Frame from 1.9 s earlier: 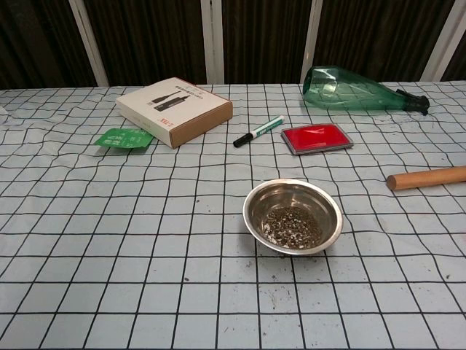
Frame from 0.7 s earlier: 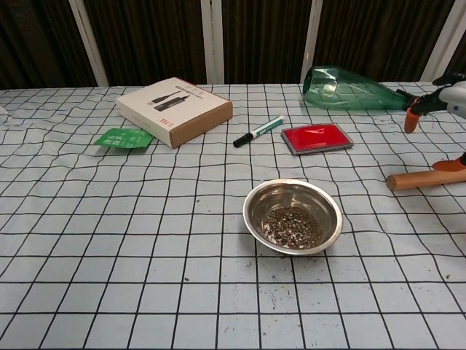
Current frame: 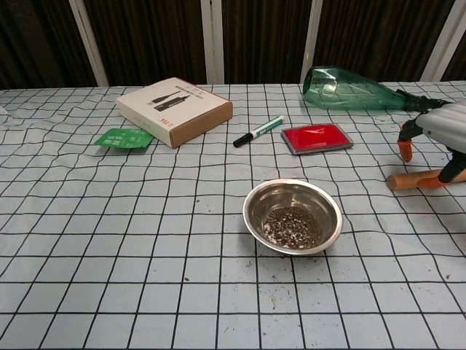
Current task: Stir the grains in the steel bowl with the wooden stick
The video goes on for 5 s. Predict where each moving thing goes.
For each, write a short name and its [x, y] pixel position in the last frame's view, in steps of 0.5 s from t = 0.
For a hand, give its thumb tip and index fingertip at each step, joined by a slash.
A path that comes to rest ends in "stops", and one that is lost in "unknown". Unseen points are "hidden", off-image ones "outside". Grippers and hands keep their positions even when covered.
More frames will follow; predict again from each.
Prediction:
wooden stick: [427, 178] [427, 178] [427, 176] [427, 176] [427, 176] [427, 176] [426, 173] [424, 163] [426, 146] [433, 122] [442, 103]
robot hand with orange fingertips: [419, 183]/[407, 160] [411, 188]/[396, 163] [412, 183]/[400, 166] [412, 184]/[400, 170] [410, 186]/[402, 172] [409, 186]/[401, 172] [408, 182]/[402, 168] [405, 171]/[399, 156] [407, 146]/[404, 127] [418, 99]/[423, 71] [436, 71]/[450, 39]

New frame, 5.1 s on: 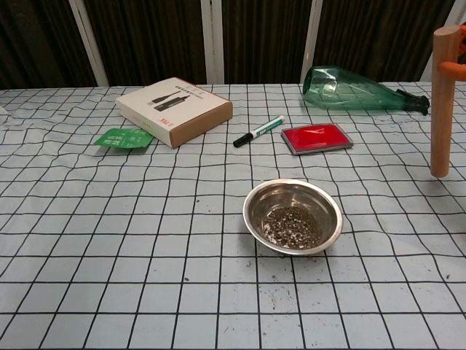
wooden stick: [443, 100] [440, 82] [396, 84] [341, 96] [319, 124] [314, 141] [313, 137] [309, 121] [309, 147] [310, 149] [340, 82]
robot hand with orange fingertips: [441, 66]/[456, 34] [448, 42]/[463, 4] [408, 39]/[427, 4] [349, 54]/[369, 17] [322, 84]/[342, 48] [316, 104]/[336, 70] [314, 102]/[335, 67] [309, 82]/[331, 45] [308, 110]/[328, 75] [309, 112]/[329, 77] [341, 31]/[358, 0]

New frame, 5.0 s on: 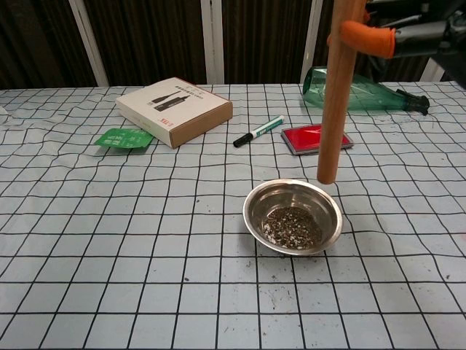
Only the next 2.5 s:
wooden stick: [340, 82] [446, 67] hidden hidden [462, 127] [435, 163]
robot hand with orange fingertips: [341, 31]/[358, 0] [454, 1]/[465, 0] outside outside [465, 124]/[464, 108] [452, 116]/[446, 95]

